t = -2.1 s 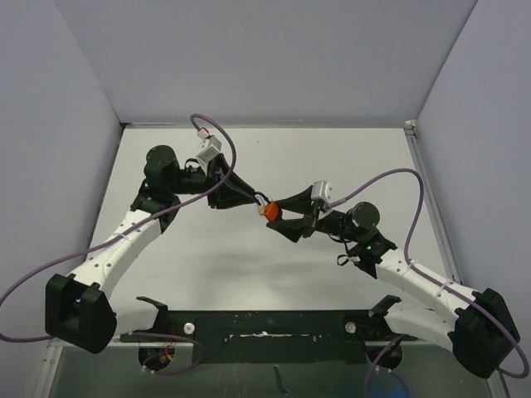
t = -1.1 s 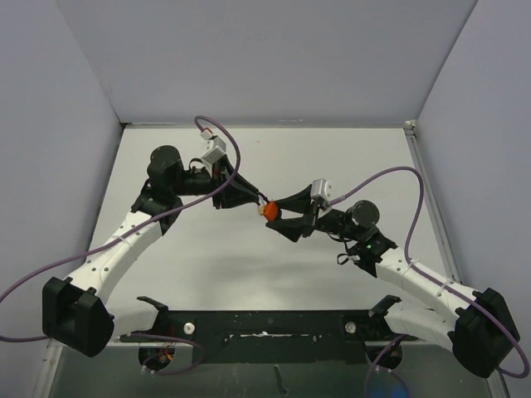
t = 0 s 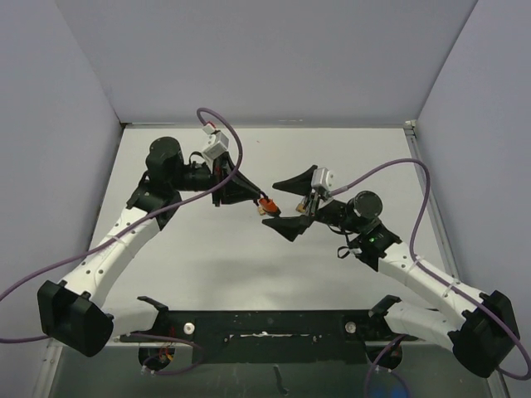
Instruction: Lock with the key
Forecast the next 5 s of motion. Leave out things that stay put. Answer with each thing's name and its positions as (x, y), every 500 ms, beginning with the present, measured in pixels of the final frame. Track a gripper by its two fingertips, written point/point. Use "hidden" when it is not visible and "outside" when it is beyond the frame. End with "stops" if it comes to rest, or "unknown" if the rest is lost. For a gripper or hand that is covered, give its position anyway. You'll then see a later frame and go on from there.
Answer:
robot's left gripper: (261, 193)/(261, 194) (260, 186)/(260, 187) (270, 196)/(271, 197) (271, 191)/(272, 191) (269, 190)/(269, 190) (268, 189)/(269, 189) (268, 189)/(268, 190) (267, 194)/(267, 195) stops
robot's right gripper: (263, 219)/(272, 187) (264, 215)/(270, 185) (264, 213)/(267, 189) (259, 211)/(261, 194) (253, 209)/(257, 196) (257, 206)/(261, 195) (257, 206)/(259, 199) (256, 212)/(258, 205) (258, 214)/(258, 207) (258, 217)/(258, 210) (257, 219)/(257, 212)

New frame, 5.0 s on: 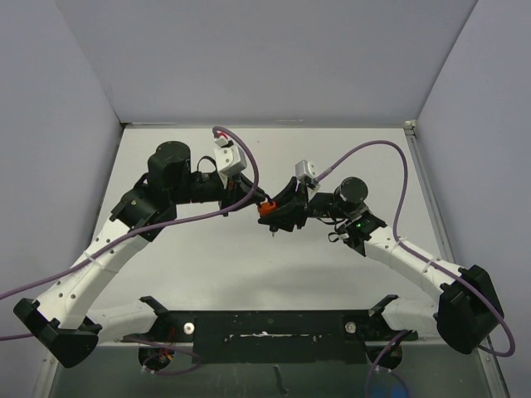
orange and black padlock: (267, 208) (266, 205) (267, 198) (268, 198) (269, 195) (270, 188) (273, 188) (276, 192) (277, 190) (275, 183) (274, 185)
bunch of black-headed keys: (274, 226) (272, 224) (273, 216) (274, 218) (276, 215) (279, 209) (283, 207) (290, 211) (289, 208) (286, 202) (284, 203)
robot's left gripper: (265, 195)/(265, 195) (265, 194)/(265, 194) (265, 187)/(266, 187) (265, 189)/(265, 189) (267, 185)/(267, 186) (269, 180)/(269, 181) (269, 181)/(270, 182) (271, 190)/(272, 191) (275, 191)/(275, 192) (275, 183)/(275, 184) (273, 176)/(273, 177)
robot's right gripper: (257, 219)/(257, 212) (257, 214)/(257, 208) (257, 204)/(258, 198) (259, 211)/(259, 204) (260, 204)/(260, 197) (260, 196)/(261, 190) (265, 197)/(266, 189) (268, 202)/(269, 195) (268, 200)/(270, 193) (265, 192)/(267, 185) (266, 190)/(268, 184)

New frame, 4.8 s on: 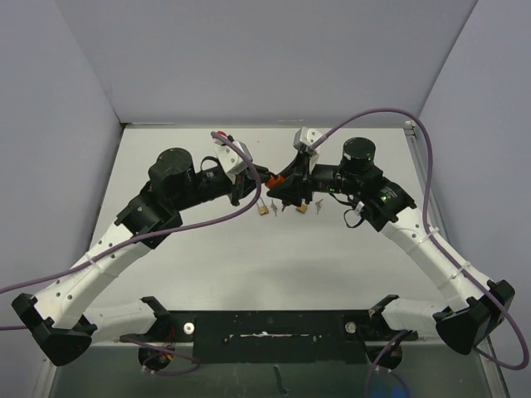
orange and black padlock: (275, 182) (270, 190) (265, 199) (260, 207) (257, 204) (257, 201) (257, 198) (256, 197) (251, 194) (245, 193) (241, 188)
bunch of black-headed keys: (285, 201) (281, 206) (277, 212) (272, 221) (263, 221) (264, 216) (261, 219) (264, 216) (257, 215) (247, 214) (244, 211)
robot's left gripper: (274, 179)/(275, 179) (272, 182)/(273, 182) (251, 185)/(251, 186) (255, 198)/(255, 199) (255, 195)/(255, 196) (255, 193)/(256, 194) (255, 187)/(255, 187) (253, 184)/(253, 184) (250, 179)/(251, 180) (241, 177)/(242, 178) (235, 170)/(236, 170)
robot's right gripper: (266, 191)/(268, 184) (262, 196)/(267, 174) (266, 211)/(273, 186) (269, 215)/(271, 198) (264, 210)/(265, 207) (262, 211)/(262, 206) (260, 211)/(260, 210) (258, 211)/(258, 210) (251, 209)/(252, 208) (246, 210)/(246, 209) (242, 207)/(242, 206)

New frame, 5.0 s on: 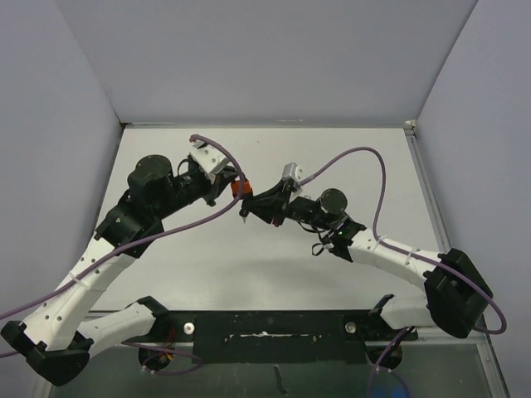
orange and black padlock: (241, 187) (194, 104) (205, 160) (216, 194) (218, 213) stops
bunch of black-headed keys: (244, 211) (253, 248) (264, 212) (250, 207) (233, 206) (232, 213) (236, 211) (240, 211) stops
robot's left gripper: (235, 167)/(235, 167) (181, 98)/(182, 98) (201, 147)/(202, 147) (211, 181)/(212, 181) (215, 202)/(215, 202) (211, 200)/(211, 200) (207, 196)/(213, 196) (200, 184)/(213, 185) (186, 172)/(211, 173) (178, 172)/(205, 173) (156, 177)/(185, 172)
robot's right gripper: (242, 207)/(242, 206) (251, 251)/(251, 250) (261, 208)/(262, 207) (245, 203)/(246, 202) (230, 202)/(230, 202) (228, 208)/(228, 208) (231, 206)/(232, 205) (228, 207)/(235, 202) (222, 202)/(229, 195) (263, 186)/(275, 179) (351, 177)/(366, 181)

